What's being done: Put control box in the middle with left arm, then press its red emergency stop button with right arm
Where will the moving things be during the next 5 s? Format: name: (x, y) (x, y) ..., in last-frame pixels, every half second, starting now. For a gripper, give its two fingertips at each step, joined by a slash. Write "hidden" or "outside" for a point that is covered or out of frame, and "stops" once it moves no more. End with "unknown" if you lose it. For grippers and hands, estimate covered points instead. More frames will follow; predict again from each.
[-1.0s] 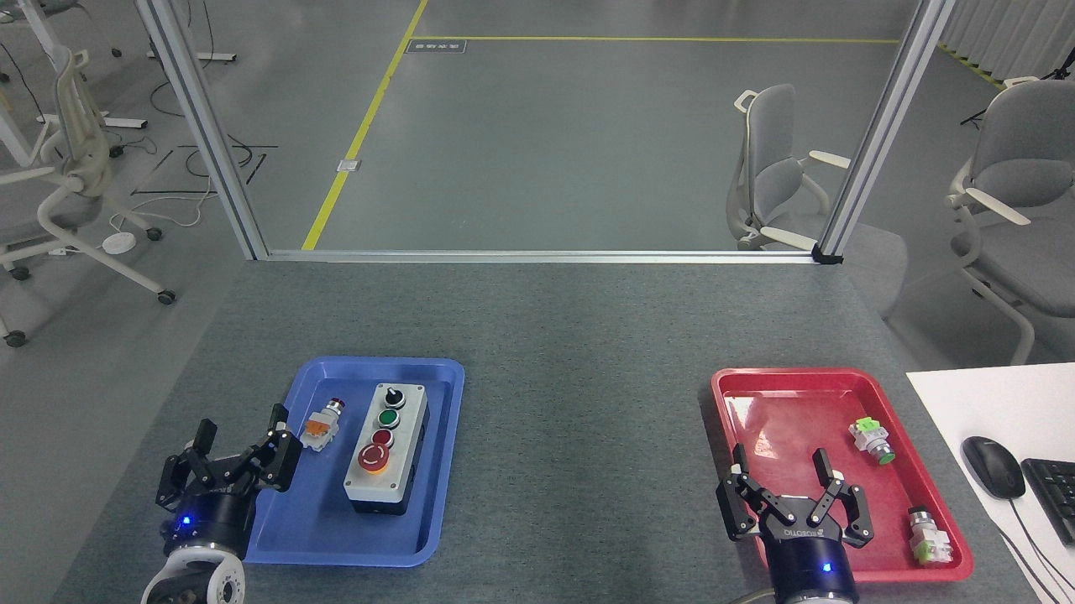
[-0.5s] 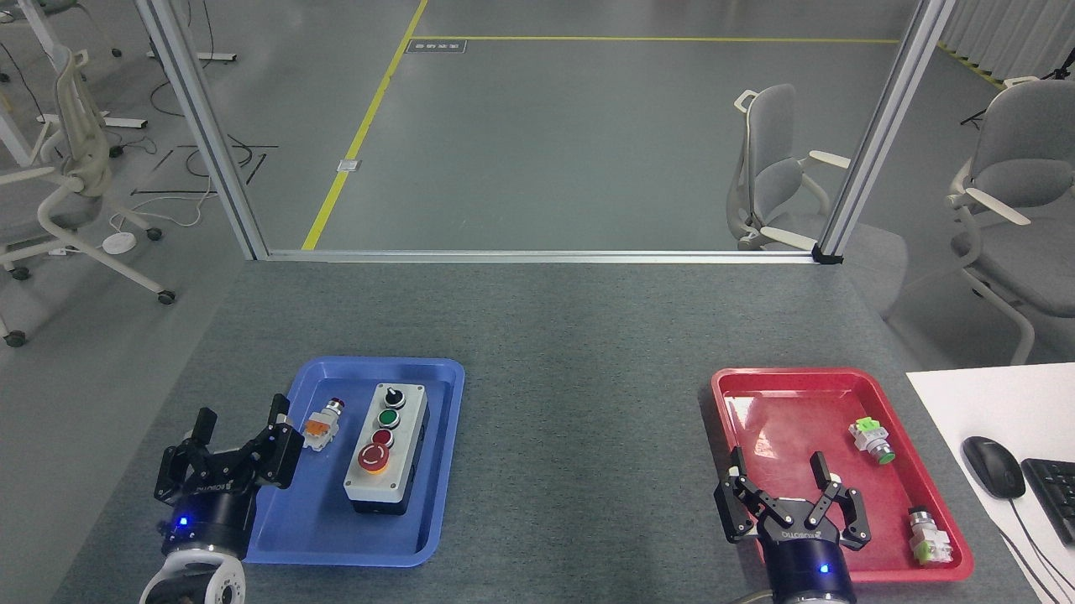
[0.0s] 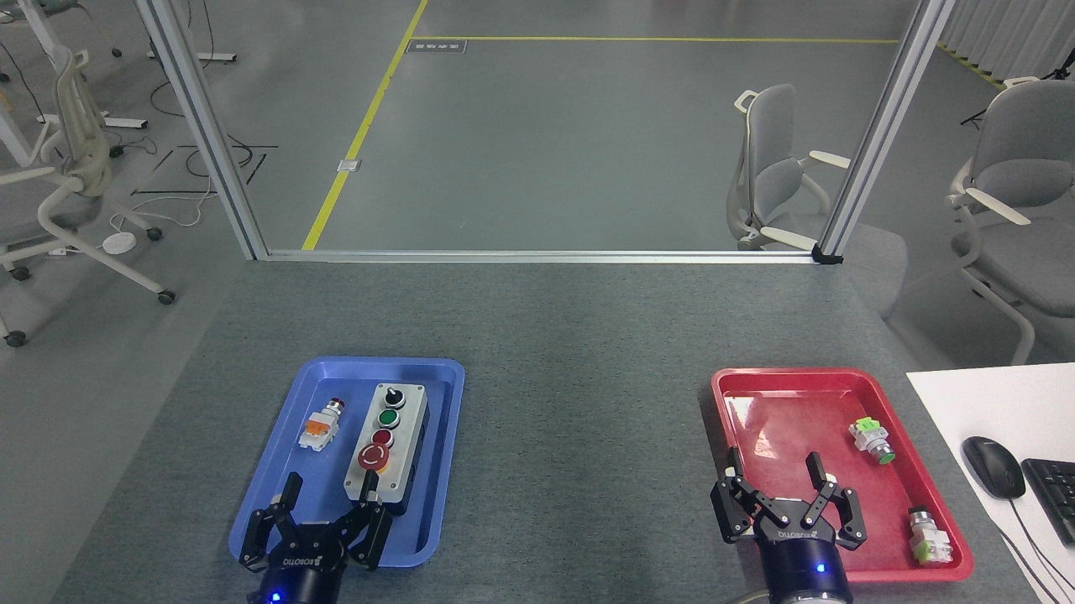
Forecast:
grey control box with buttons: (386, 448) (386, 448) (387, 448) (390, 446) (404, 437) (470, 397) (550, 410) (600, 444) (603, 461) stops
robot's left gripper: (292, 473)/(362, 468) (332, 490)/(399, 486) (336, 477)/(400, 472) (353, 468)/(414, 463) (392, 445)/(392, 445) (420, 385)/(420, 385) (563, 413)/(563, 413) (596, 457)/(596, 457) (568, 456)/(624, 482) (563, 456)/(621, 482) (444, 467)/(503, 490)
robot's right gripper: (806, 450)/(733, 448) (806, 451)/(733, 448) (806, 463)/(733, 460) (803, 462)/(730, 458) (808, 462)/(735, 457) (815, 464)/(741, 460) (811, 457)/(738, 453) (800, 456)/(728, 451) (791, 451)/(720, 445) (782, 451)/(712, 447) (758, 445)/(711, 444)

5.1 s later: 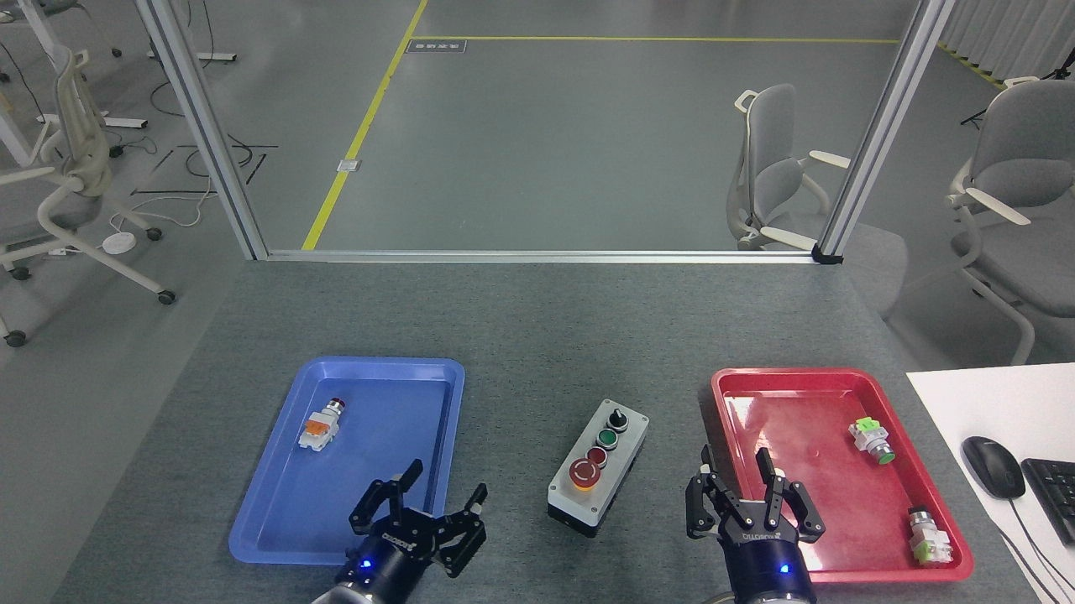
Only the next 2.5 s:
robot's left gripper: (424, 462)/(483, 483) (224, 393)/(290, 388) (201, 377)/(269, 365) (181, 362)/(252, 348) (180, 363)/(251, 349) (234, 409)/(300, 393)
robot's right gripper: (752, 445)/(711, 444) (687, 452)/(687, 452) (605, 438)/(605, 438) (579, 458)/(579, 458) (599, 432)/(582, 435) (756, 437)/(685, 437)

